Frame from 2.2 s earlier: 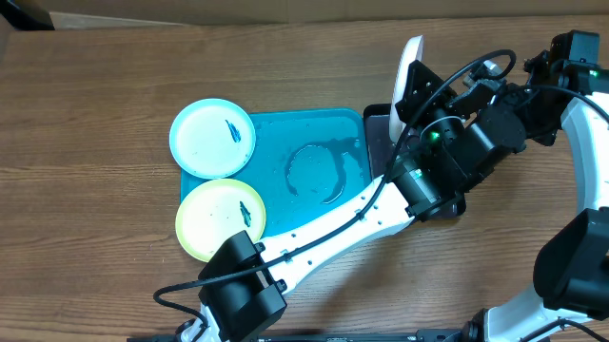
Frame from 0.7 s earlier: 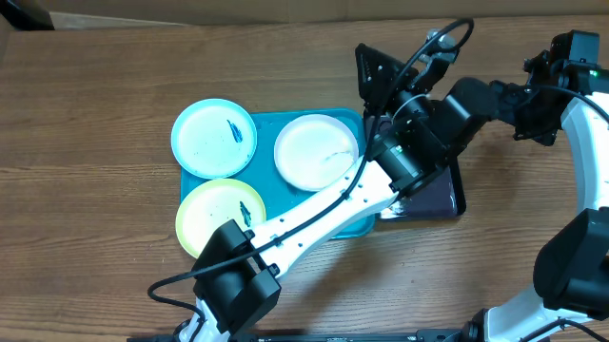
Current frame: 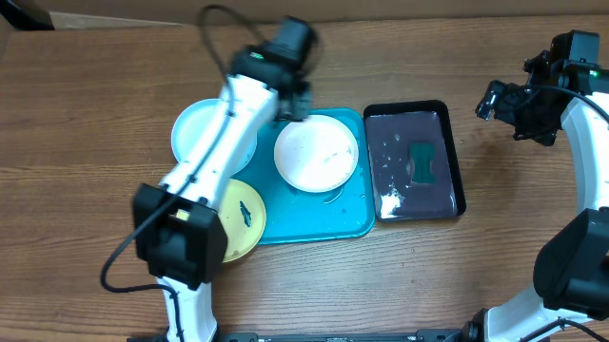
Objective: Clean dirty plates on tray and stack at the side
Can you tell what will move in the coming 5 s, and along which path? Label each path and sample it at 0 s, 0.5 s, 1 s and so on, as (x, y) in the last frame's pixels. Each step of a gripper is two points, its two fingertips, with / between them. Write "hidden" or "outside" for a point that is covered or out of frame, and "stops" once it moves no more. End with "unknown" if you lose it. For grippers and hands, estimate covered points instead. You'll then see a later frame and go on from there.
white plate: (316, 153) (316, 153) (319, 140) (322, 128) (324, 115) (388, 99) (295, 92) (201, 85) (123, 94) (74, 114) (94, 132)
robot's left gripper: (275, 112)/(293, 112) (268, 143)/(283, 142) (271, 159)/(283, 157) (277, 165)/(277, 165) (282, 115)/(282, 115) (342, 90)/(342, 90) (343, 97)/(343, 97) (207, 90)/(207, 90) (45, 144)/(45, 144) (45, 153)/(45, 153) (67, 172)/(67, 172)

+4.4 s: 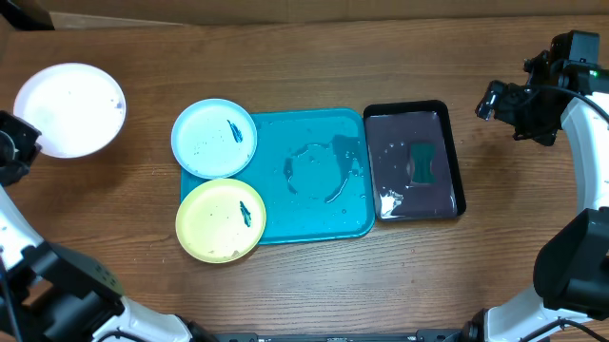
white plate: (69, 110) (90, 128) (110, 147) stops
robot's left gripper: (39, 148)/(39, 148) (61, 169)/(61, 169) (77, 181)/(89, 165) (115, 148)/(124, 137) (172, 159)/(184, 153) (179, 220)/(196, 213) (194, 238)/(209, 231) (203, 235)/(220, 226) (191, 229)/(215, 216) (172, 240)/(192, 229) (174, 246)/(190, 236)

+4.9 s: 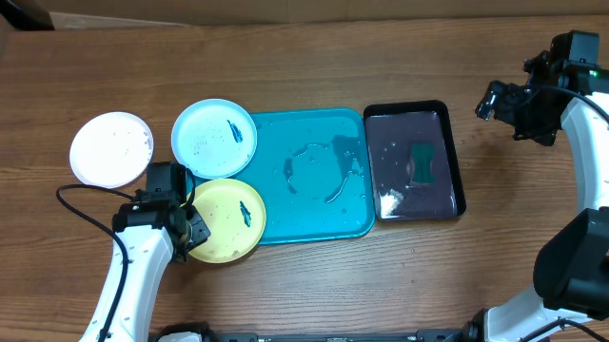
yellow plate: (221, 220) (237, 222) (253, 223) (269, 218) (296, 194) stops
robot's left gripper: (176, 247)/(191, 237) (179, 246)/(190, 240) (207, 241)/(207, 241) (230, 235)/(230, 234) (259, 203)/(259, 203) (254, 203)/(260, 200) (236, 186)/(254, 179) (237, 201)/(252, 197) (250, 207)/(259, 205) (253, 207)/(261, 205) (253, 212)/(262, 209)
robot's right gripper: (477, 114)/(521, 130) (477, 114)/(521, 130) (477, 114)/(521, 130) (477, 114)/(521, 130) (477, 114)/(521, 130) (477, 114)/(521, 130) (477, 114)/(521, 130) (477, 112)/(521, 129) (479, 102)/(522, 119) (442, 115)/(475, 131) (415, 155)/(452, 157)

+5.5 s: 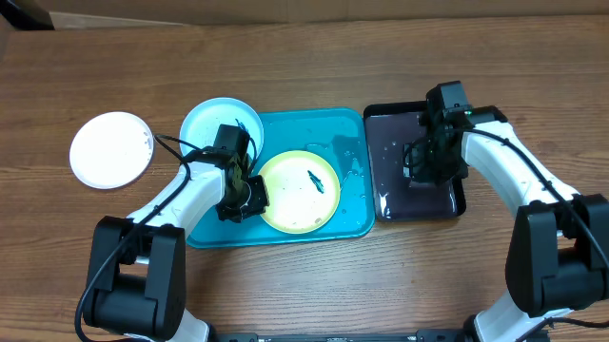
green sponge: (422, 163) (422, 165) (420, 170) (420, 173) (423, 181) (425, 188) stops
robot's right gripper: (408, 172)/(440, 172) (408, 179)/(432, 179) (404, 186)/(427, 187) (411, 183)/(423, 185) (414, 200)/(433, 202) (400, 182)/(443, 186) (399, 171)/(431, 175) (402, 169)/(432, 175) (389, 176)/(420, 179) (390, 174)/(422, 177) (396, 173)/(431, 176)

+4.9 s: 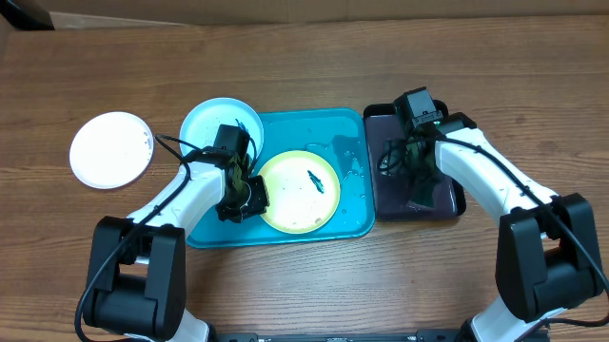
green sponge: (423, 187) (421, 187) (419, 187) (417, 187) (416, 187) (416, 187) (414, 184) (407, 174) (406, 175) (407, 170) (409, 164)
robot's right gripper: (391, 169)/(425, 173) (406, 166)/(437, 173) (418, 180)/(427, 183) (395, 179)/(424, 181) (397, 177)/(428, 180) (401, 181)/(428, 183) (415, 182)/(416, 182) (403, 176)/(433, 177) (391, 172)/(417, 174) (394, 176)/(417, 179) (408, 177)/(409, 177)

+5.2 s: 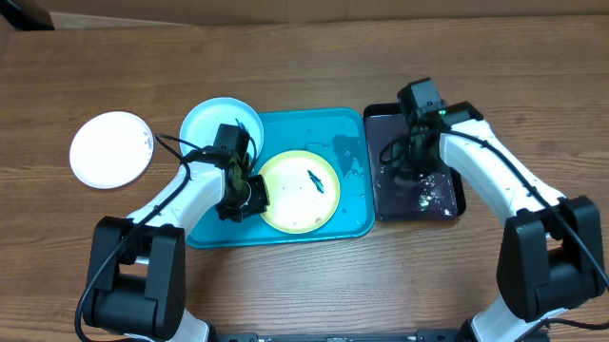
green sponge: (409, 162) (410, 160) (411, 157) (411, 156) (411, 156) (411, 156) (410, 154) (409, 153) (377, 145) hidden hidden
robot's right gripper: (410, 167)/(410, 167) (410, 157)/(411, 157) (410, 157)/(411, 157) (410, 158)/(411, 158) (411, 159)/(411, 159) (411, 159)/(411, 159) (411, 159)/(411, 159) (407, 169)/(408, 169) (379, 138)/(379, 138) (328, 160)/(328, 160) (322, 169)/(323, 169)

